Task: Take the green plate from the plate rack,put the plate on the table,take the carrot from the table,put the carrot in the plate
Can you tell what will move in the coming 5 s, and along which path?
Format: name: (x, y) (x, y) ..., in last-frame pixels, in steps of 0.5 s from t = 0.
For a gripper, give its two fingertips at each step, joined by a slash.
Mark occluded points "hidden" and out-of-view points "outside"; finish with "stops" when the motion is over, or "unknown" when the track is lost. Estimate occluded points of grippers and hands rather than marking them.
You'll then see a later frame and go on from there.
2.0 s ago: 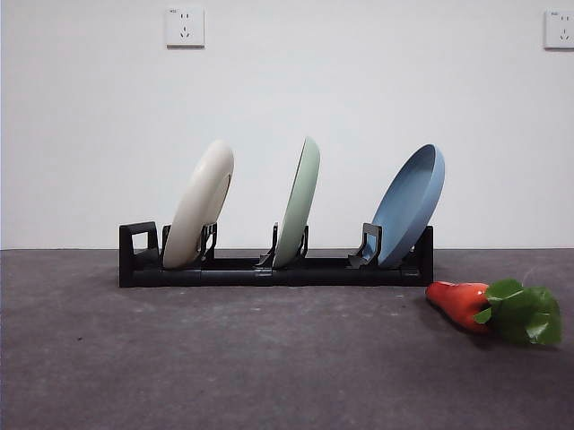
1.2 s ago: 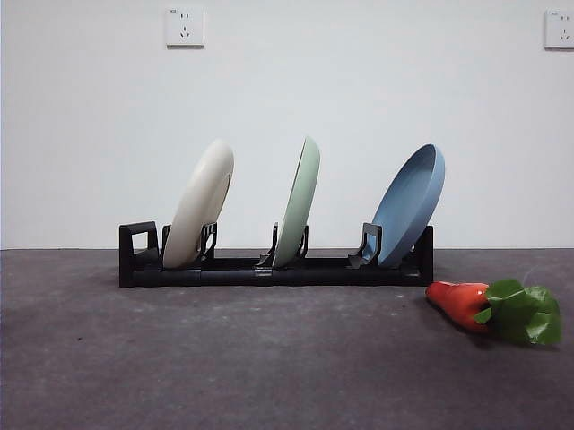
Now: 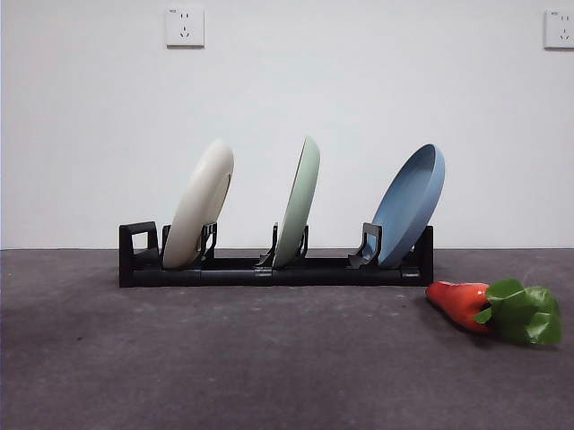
green plate: (297, 202) (297, 202) (297, 202) (297, 202) (297, 202) (297, 200) (298, 185) (295, 87) (234, 95) (258, 262) (275, 311)
left gripper: outside outside outside (278, 117)/(331, 98) (289, 161)/(344, 148) (315, 170)/(325, 164) (319, 151)/(320, 147) (316, 37)/(318, 33) (262, 60)/(260, 52) (262, 278)/(260, 265) (284, 341)/(281, 322)

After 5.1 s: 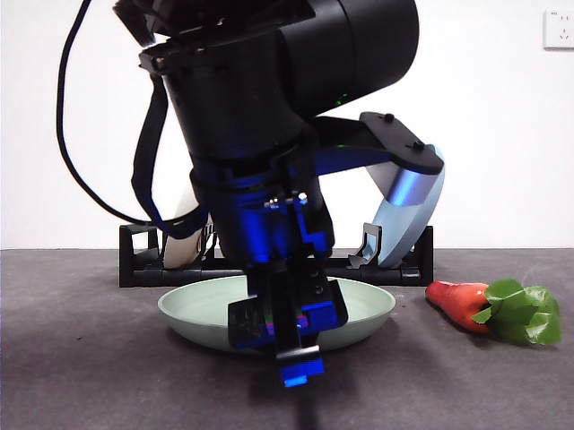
carrot with green leaves: (495, 311) (495, 311) (495, 311) (495, 311) (484, 282) (332, 276) (312, 300) (309, 303) stops
left gripper: (287, 346)/(284, 326) (318, 99)/(361, 111) outside outside outside outside outside outside outside outside outside
right gripper: outside (532, 39)/(572, 57) (460, 221)/(538, 225) (441, 312)/(507, 296) (436, 288)/(484, 268) (285, 272)/(333, 257) (281, 241)/(345, 242) (304, 141)/(398, 174) (466, 0)/(538, 72) outside outside

